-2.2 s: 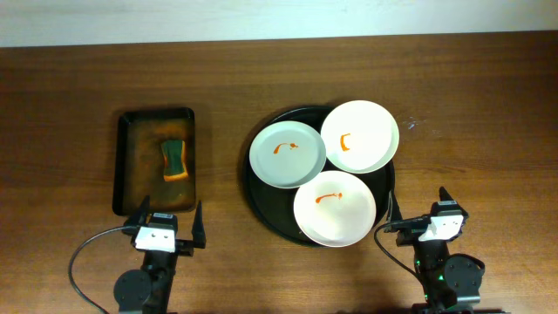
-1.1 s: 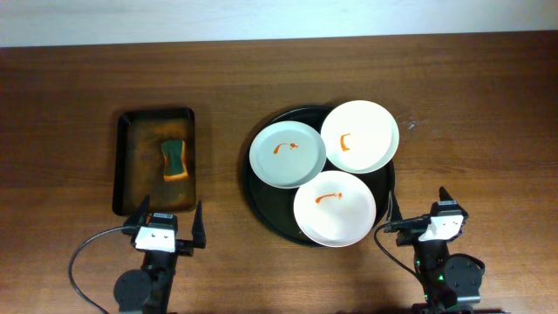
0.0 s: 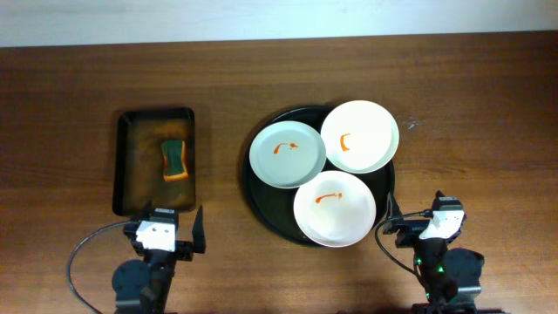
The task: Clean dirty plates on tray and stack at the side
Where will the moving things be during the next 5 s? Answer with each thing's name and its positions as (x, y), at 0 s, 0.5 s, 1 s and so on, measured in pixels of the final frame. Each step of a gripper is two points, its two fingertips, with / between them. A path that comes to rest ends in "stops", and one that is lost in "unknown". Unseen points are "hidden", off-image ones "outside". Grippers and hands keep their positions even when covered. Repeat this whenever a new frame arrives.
green and orange sponge: (174, 160) (174, 160) (174, 160) (174, 160) (174, 156) (170, 148) (163, 137) (163, 133) (170, 138) (247, 150) (323, 175)
robot's left gripper: (154, 202)/(200, 208) (153, 175)/(198, 178) (160, 153)/(186, 152) (170, 162)/(185, 162) (176, 162)/(179, 162) (168, 148)/(168, 148) (172, 136)/(172, 136) (162, 134)/(162, 134) (153, 144)/(153, 144) (251, 145)/(251, 145) (321, 184)/(321, 184)
robot's right gripper: (392, 195)/(436, 193) (390, 183)/(435, 183) (390, 185)/(435, 185) (390, 185)/(435, 185) (390, 185)/(435, 185) (390, 185)/(435, 185) (390, 185)/(435, 186) (390, 185)/(435, 186) (390, 186)/(435, 186) (382, 198)/(408, 206) (365, 227)/(379, 233)

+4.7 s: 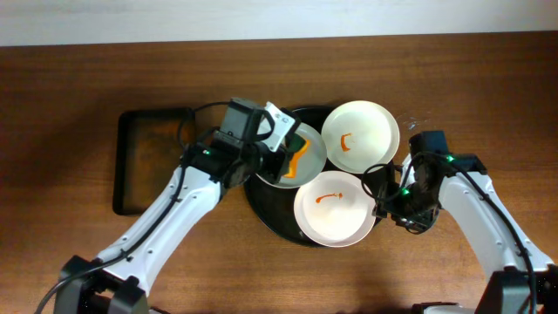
green and orange sponge: (296, 156) (341, 188) (343, 215) (326, 191) (309, 166) (319, 187) (320, 201) (271, 167) (244, 148) stops
pale pink plate: (335, 208) (340, 212) (334, 220) (333, 219) (333, 219) (351, 213) (351, 212) (367, 192) (380, 171) (402, 156) (452, 129)
robot's left gripper: (290, 157)/(290, 157) (336, 187)/(336, 187) (342, 216)/(342, 216) (332, 213)/(332, 213) (304, 168)/(304, 168) (329, 193)/(329, 193) (317, 201)/(317, 201) (267, 156)/(267, 156) (244, 148)/(244, 148) stops
robot's right gripper: (374, 214)/(395, 223) (368, 233)/(372, 235) (370, 233)/(370, 233) (370, 233)/(370, 233) (370, 233)/(370, 233) (388, 225)/(388, 225) (386, 225)/(386, 225) (399, 218)/(399, 218) (411, 167)/(411, 166) (439, 165)/(439, 165) (489, 150)/(490, 151)

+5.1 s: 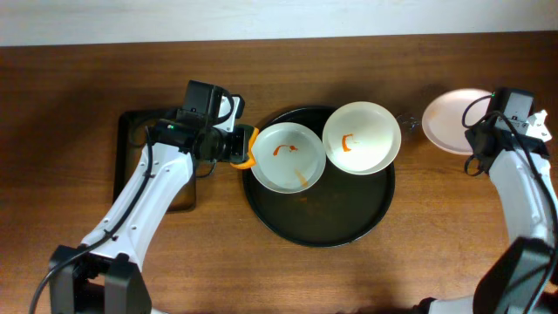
green and orange sponge: (243, 148) (242, 147) (238, 147) (269, 160) (276, 165) (284, 170) (267, 159) (227, 138) stops
pale pink plate: (460, 121) (457, 136) stops
pale blue-grey plate: (288, 158) (288, 158) (287, 159) (300, 185) (301, 186) (302, 187) (303, 188) (303, 188) (350, 163) (369, 146) (389, 139)
robot's left gripper: (244, 149)/(244, 149) (242, 148)/(242, 148) (238, 147)/(238, 147) (268, 159)/(268, 159) (310, 176)/(310, 176) (306, 179)/(306, 179) (268, 147)/(268, 147) (226, 137)/(226, 137) stops
robot's right gripper: (492, 147)/(492, 147) (429, 142)/(447, 155) (319, 179)/(328, 181) (337, 200)/(338, 200) (340, 202)/(341, 202) (341, 202)/(341, 202) (341, 202)/(341, 202) (340, 197)/(341, 197) (385, 161)/(385, 161) (410, 141)/(410, 141) (422, 131)/(422, 131)

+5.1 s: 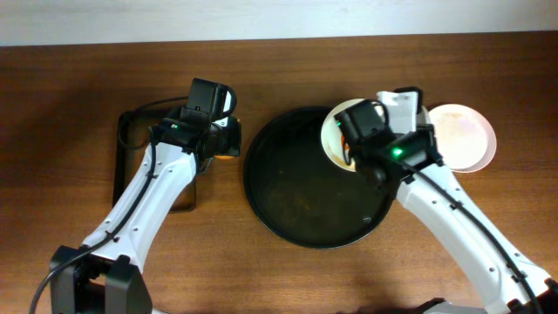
green and orange sponge: (227, 139) (227, 139) (228, 140) (228, 140) (241, 142) (331, 164) (359, 188) (345, 180) (319, 152) (318, 149) (336, 170)
pale blue-grey plate: (392, 139) (472, 200) (484, 214) stops
cream plate: (360, 135) (360, 135) (359, 135) (352, 142) (354, 179) (357, 184) stops
robot's left gripper: (226, 139)/(226, 139) (225, 139)/(225, 139) (227, 140)/(227, 140) (227, 140)/(227, 140) (233, 140)/(233, 140) (336, 164)/(336, 164) (362, 198)/(362, 198) (343, 183)/(343, 183) (319, 150)/(319, 150) (332, 155)/(332, 155) (348, 182)/(348, 182)
robot's right gripper: (428, 133)/(428, 133) (477, 154)/(483, 158) (407, 126)/(428, 137) (386, 154)/(386, 154) (395, 196)/(396, 196) (397, 198)/(397, 198) (397, 198)/(397, 198) (397, 198)/(397, 198) (397, 198)/(397, 198) (398, 198)/(402, 199) (398, 198)/(402, 199)

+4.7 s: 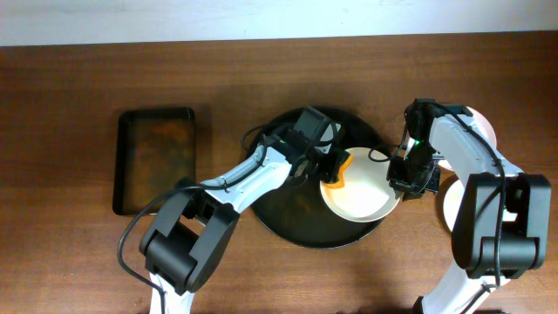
green and orange sponge: (336, 168) (336, 171) (327, 162) (316, 149) (313, 152) (312, 158) (311, 159) (287, 140) (257, 129) stops
cream plate: (360, 184) (359, 183) (349, 178) (337, 174) (335, 173) (335, 173) (335, 173) (337, 173) (339, 173) (393, 159) (397, 140)
robot's left gripper: (337, 171)/(337, 171) (333, 170)/(333, 170) (310, 158)/(310, 158) (311, 147)/(311, 147) (319, 155)/(319, 155) (315, 161)/(315, 161) (306, 159)/(306, 159) (279, 134)/(279, 134) (258, 126)/(258, 126) stops
robot's right gripper: (398, 198)/(402, 199) (398, 198)/(402, 199) (398, 198)/(402, 200) (374, 176)/(378, 178) (368, 169)/(380, 172) (370, 180)/(371, 180) (372, 184)/(372, 184) (373, 185)/(373, 185) (375, 184)/(375, 184) (431, 159)/(431, 159) (437, 136)/(437, 136)

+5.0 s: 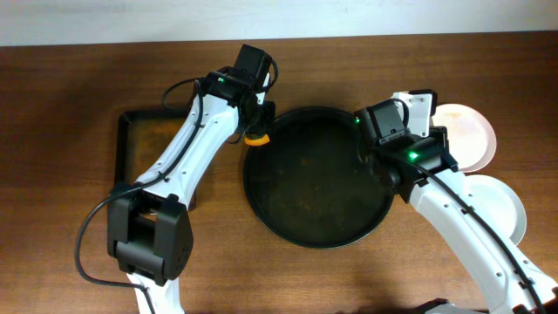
green and orange sponge: (257, 129) (257, 129) (257, 129) (257, 130) (256, 130) (256, 130) (256, 130) (212, 130) (168, 141) (164, 159) hidden
pale blue-grey plate: (484, 214) (484, 214) (484, 214) (484, 214) (481, 213) (476, 213) (509, 149) (486, 136) (459, 133) stops
cream plate: (397, 140) (400, 131) (443, 132) (458, 135) stops
robot's left gripper: (258, 126)/(258, 126) (258, 126)/(258, 126) (258, 126)/(258, 126) (258, 128)/(258, 128) (258, 128)/(258, 128) (258, 128)/(258, 128) (258, 128)/(258, 128) (258, 128)/(258, 128) (160, 135)/(160, 135) (166, 145)/(202, 143) (165, 175)/(209, 175)
robot's right gripper: (437, 136)/(437, 136) (430, 131)/(430, 131) (475, 143)/(476, 143) (490, 147)/(499, 156) (495, 225)/(514, 267) (487, 251)/(487, 251) (537, 190)/(537, 190) (487, 139)/(501, 155) (420, 162)/(444, 177) (399, 162)/(430, 174) (397, 177)/(442, 178)

